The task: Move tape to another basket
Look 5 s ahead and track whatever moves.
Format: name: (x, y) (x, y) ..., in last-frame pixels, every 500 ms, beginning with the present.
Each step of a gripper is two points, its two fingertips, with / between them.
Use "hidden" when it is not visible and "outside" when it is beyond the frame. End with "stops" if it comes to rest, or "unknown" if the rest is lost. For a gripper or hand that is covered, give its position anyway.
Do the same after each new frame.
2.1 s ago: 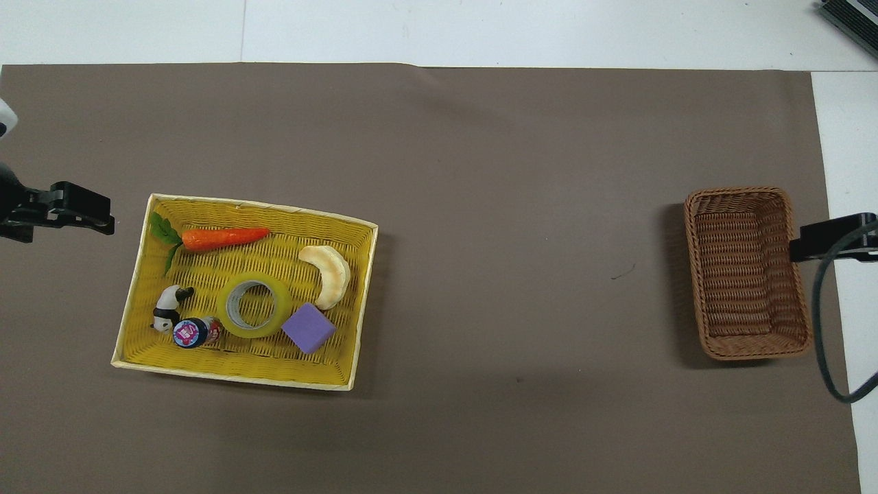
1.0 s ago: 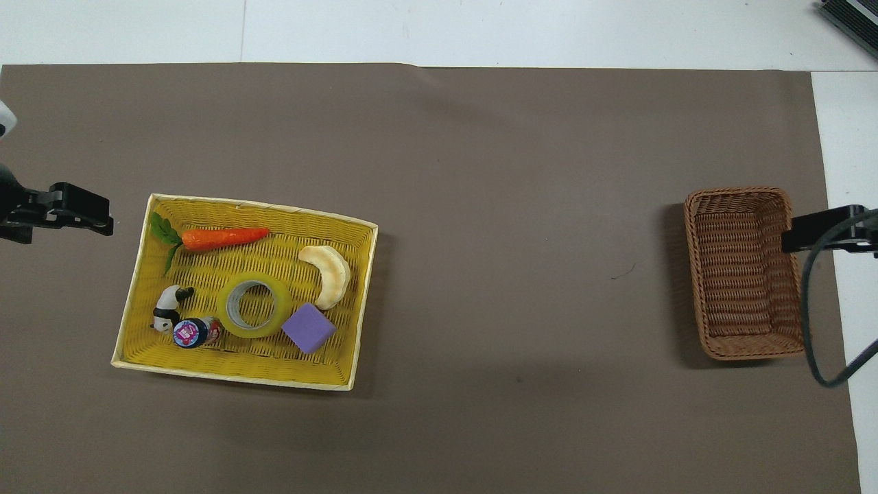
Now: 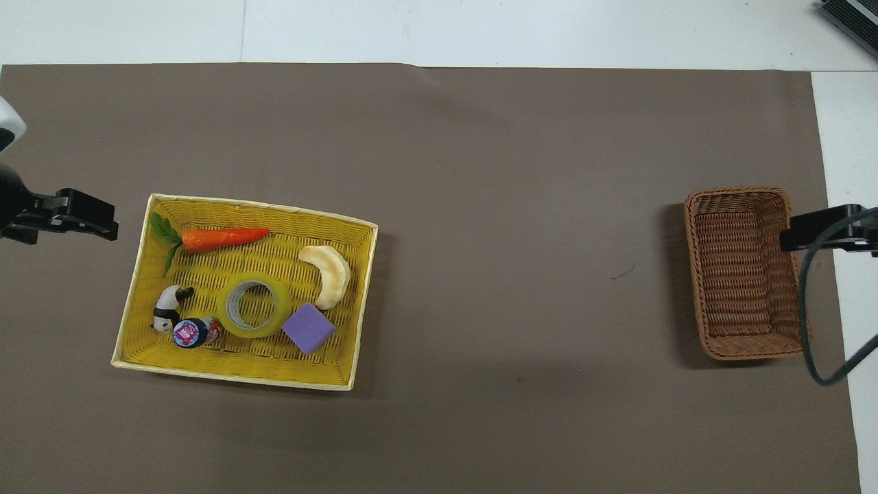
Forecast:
yellow tape roll: (255, 305) (255, 305) (255, 305) (255, 305) (257, 306) (259, 304) (270, 285) (336, 268) (437, 263) (487, 259) (501, 257)
robot's left gripper: (114, 242)/(40, 238) (160, 257)/(95, 242) (223, 277)/(169, 259) (246, 304)/(200, 289) (237, 307)/(224, 304) (238, 293)/(226, 292) (249, 272)/(237, 272) (313, 268)/(302, 270) (421, 267)/(409, 269) (467, 263)/(455, 266) (488, 259)/(476, 262)
robot's right gripper: (873, 246)/(787, 241) (873, 246)/(787, 241) (874, 246)/(787, 241) (874, 246)/(787, 241) (874, 246)/(788, 241) (874, 246)/(788, 241) (865, 244)/(780, 240) (704, 219)/(636, 221) (584, 240)/(524, 244) (545, 252)/(495, 261) (534, 258)/(503, 267)

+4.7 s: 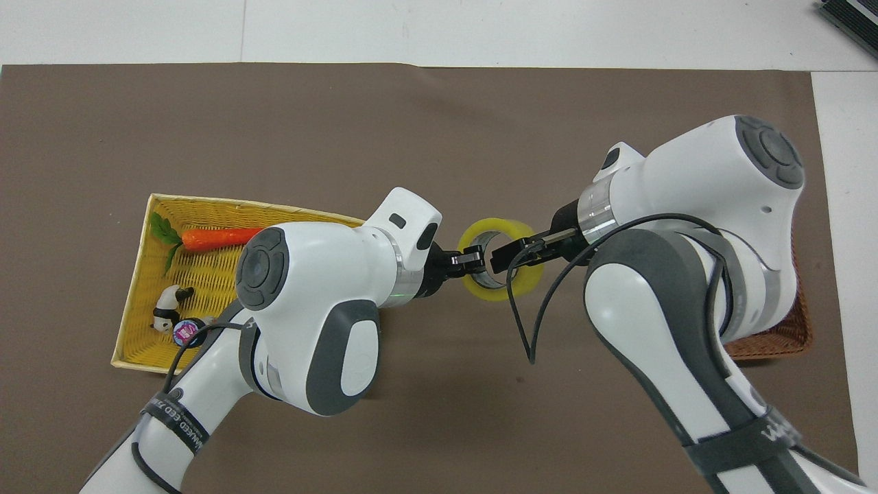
yellow tape roll: (499, 258) (502, 257) (509, 257) (593, 252) (699, 248) (764, 249) (753, 256) (746, 263) (743, 267) (743, 268) (742, 274)
robot's left gripper: (480, 262)/(468, 265) (495, 257)/(480, 261) (511, 220)/(467, 252) (456, 202)/(413, 239) (338, 215)/(282, 236) (215, 233)/(149, 232) (141, 247)/(69, 240) (124, 247)/(49, 241) stops
robot's right gripper: (544, 252)/(495, 264) (527, 260)/(510, 265) (524, 260)/(524, 260) (591, 257)/(591, 257) (756, 249)/(756, 249) (763, 258)/(763, 258) (746, 271)/(746, 271) (750, 275)/(738, 273) (775, 267)/(747, 263) (805, 226)/(770, 229) (794, 216)/(741, 214)

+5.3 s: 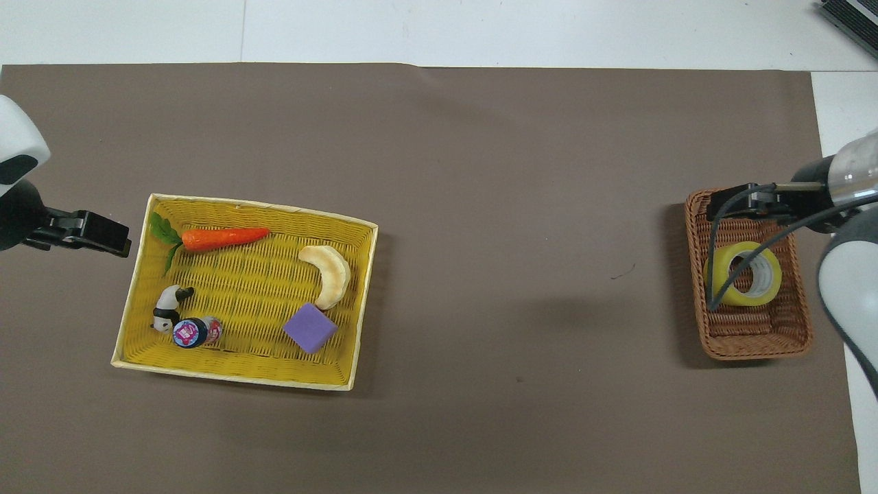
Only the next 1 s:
robot's right gripper: (777, 216)/(711, 212) outside/(812, 247) outside/(824, 253)

